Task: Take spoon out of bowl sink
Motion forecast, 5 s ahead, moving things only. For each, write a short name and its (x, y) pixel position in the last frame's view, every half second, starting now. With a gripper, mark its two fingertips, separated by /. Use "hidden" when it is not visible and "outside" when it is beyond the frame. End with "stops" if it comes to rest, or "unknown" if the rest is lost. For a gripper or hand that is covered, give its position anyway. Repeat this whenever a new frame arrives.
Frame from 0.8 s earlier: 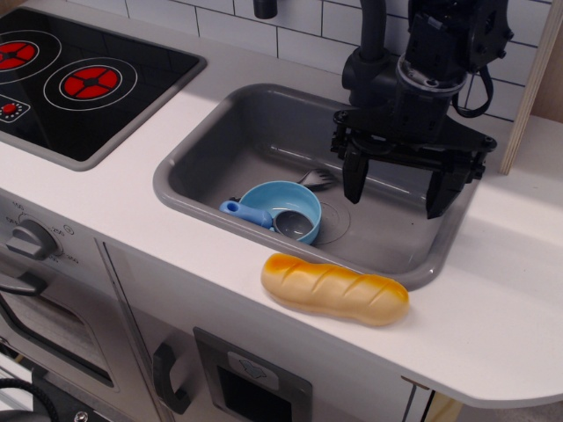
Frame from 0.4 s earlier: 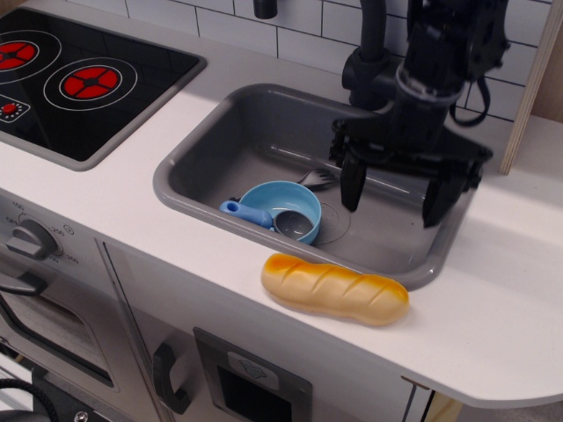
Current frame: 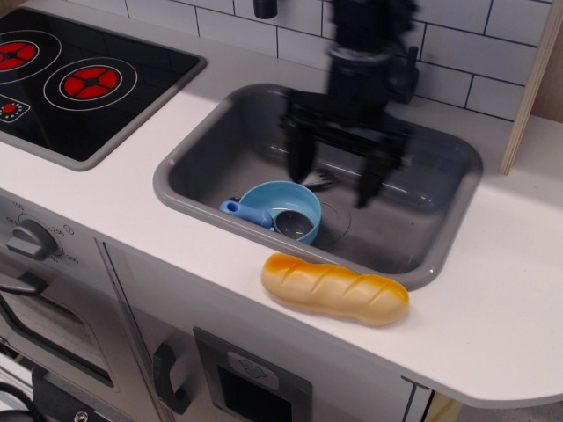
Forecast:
grey spoon with blue handle: (267, 219) (267, 219) (267, 219) (267, 219) (268, 215) (269, 193) (287, 179) (331, 197) (375, 215) (392, 228) (392, 233)
black robot gripper: (297, 181)/(362, 207) (260, 169)/(302, 202) (243, 178)/(280, 212) (226, 186)/(257, 222) (229, 202)/(252, 226) (231, 191)/(252, 208) (250, 184)/(275, 198) (298, 211)/(328, 221) (346, 238)/(381, 243) (355, 246)/(410, 252) (336, 203)/(411, 210)

